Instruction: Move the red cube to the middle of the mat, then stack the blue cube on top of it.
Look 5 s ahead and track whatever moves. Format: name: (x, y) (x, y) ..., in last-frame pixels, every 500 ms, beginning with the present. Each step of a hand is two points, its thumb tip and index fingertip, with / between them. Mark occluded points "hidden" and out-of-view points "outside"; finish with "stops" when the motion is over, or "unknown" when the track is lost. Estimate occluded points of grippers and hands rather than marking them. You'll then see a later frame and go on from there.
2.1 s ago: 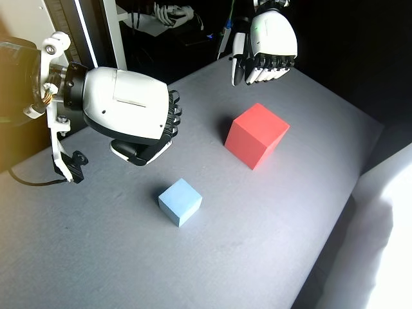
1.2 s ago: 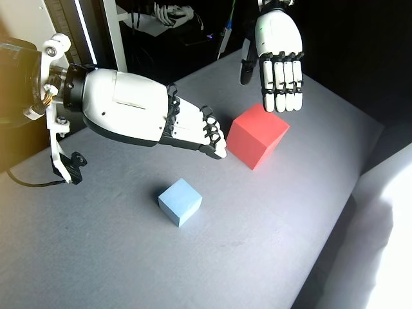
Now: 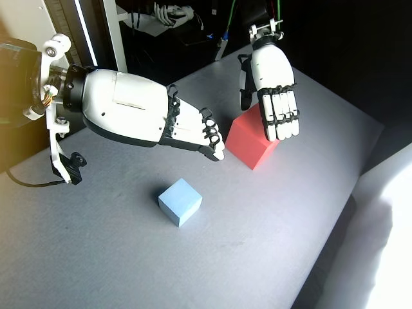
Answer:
red cube: (257, 136) (260, 139) (264, 141) (266, 143) (267, 145) (267, 145) (267, 145) (267, 145) (267, 146) stops
right robot hand: (245, 109)/(272, 140) (250, 116)/(276, 152) (257, 119)/(283, 155) (262, 118)/(288, 152) (261, 121)/(286, 156) (260, 122)/(286, 157) (261, 122)/(285, 158) (263, 122)/(287, 159) (263, 122)/(289, 160) stops

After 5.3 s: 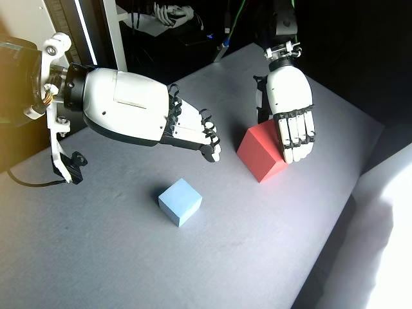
red cube: (267, 149) (266, 149) (266, 149) (266, 149) (266, 149) (266, 149) (264, 147) (261, 144) (253, 141) (250, 138) (242, 142)
left robot hand: (173, 126)/(215, 131) (173, 126)/(216, 131) (173, 126)/(216, 132) (173, 126)/(215, 132) (173, 126)/(215, 133) (173, 127)/(214, 133) (173, 127)/(214, 134) (173, 127)/(213, 134) (173, 126)/(215, 132) (169, 130)/(210, 136) (167, 140)/(207, 151)
right robot hand: (262, 126)/(288, 163) (260, 123)/(287, 163) (260, 124)/(289, 164) (258, 127)/(285, 168) (258, 129)/(283, 170) (258, 130)/(283, 171) (256, 129)/(281, 170) (255, 125)/(277, 167) (247, 120)/(273, 164) (241, 115)/(273, 159) (231, 119)/(264, 164)

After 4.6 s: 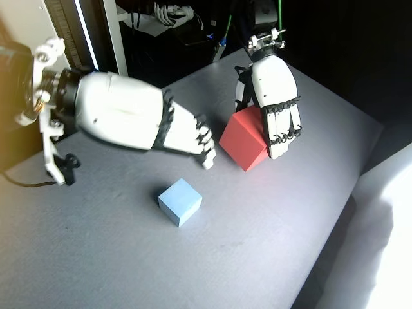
red cube: (250, 137) (240, 144) (239, 149) (234, 152) (232, 153) (229, 154) stops
left robot hand: (167, 131)/(209, 137) (167, 142)/(207, 154) (171, 145)/(212, 165) (177, 145)/(216, 180) (175, 147)/(212, 184) (174, 149)/(211, 188) (174, 151)/(209, 192) (178, 156)/(210, 200) (172, 166)/(218, 196) (164, 178)/(216, 201) (162, 182)/(216, 208)
right robot hand: (240, 115)/(273, 158) (229, 120)/(261, 165) (227, 126)/(259, 172) (223, 129)/(255, 175) (218, 131)/(255, 175) (209, 135)/(257, 176) (203, 136)/(261, 175) (205, 128)/(269, 166) (221, 113)/(281, 152) (232, 92)/(276, 134) (242, 86)/(277, 124)

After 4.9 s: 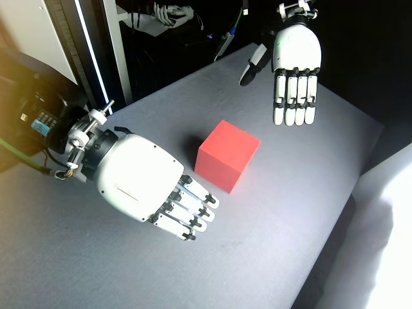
light blue cube: (180, 202) (180, 202) (180, 202) (178, 200) (177, 198) hidden hidden hidden hidden (249, 138) (234, 137)
left robot hand: (161, 182)/(218, 207) (165, 182)/(209, 215) (167, 183)/(209, 216) (165, 183)/(204, 214) (164, 183)/(201, 211) (179, 178)/(218, 201) (196, 172)/(232, 186) (213, 166)/(247, 175) (237, 144)/(274, 148) (237, 123)/(276, 127) (224, 122)/(261, 125)
right robot hand: (241, 86)/(278, 124) (242, 87)/(271, 123) (243, 89)/(272, 125) (265, 95)/(277, 122) (269, 98)/(278, 115) (267, 98)/(278, 111) (264, 96)/(272, 107) (260, 94)/(267, 105) (260, 94)/(266, 105) (263, 95)/(271, 105) (265, 95)/(272, 106)

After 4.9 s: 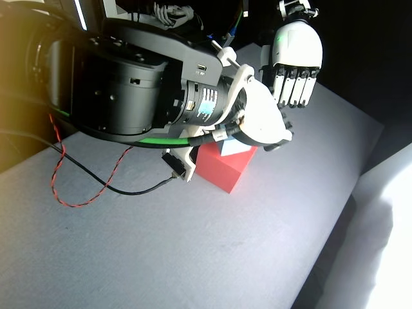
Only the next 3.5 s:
left robot hand: (224, 121)/(261, 124) (224, 125)/(262, 128) (225, 126)/(263, 129) (225, 126)/(264, 128) (225, 125)/(265, 128) (223, 125)/(270, 126) (243, 125)/(297, 128) (260, 125)/(317, 131)

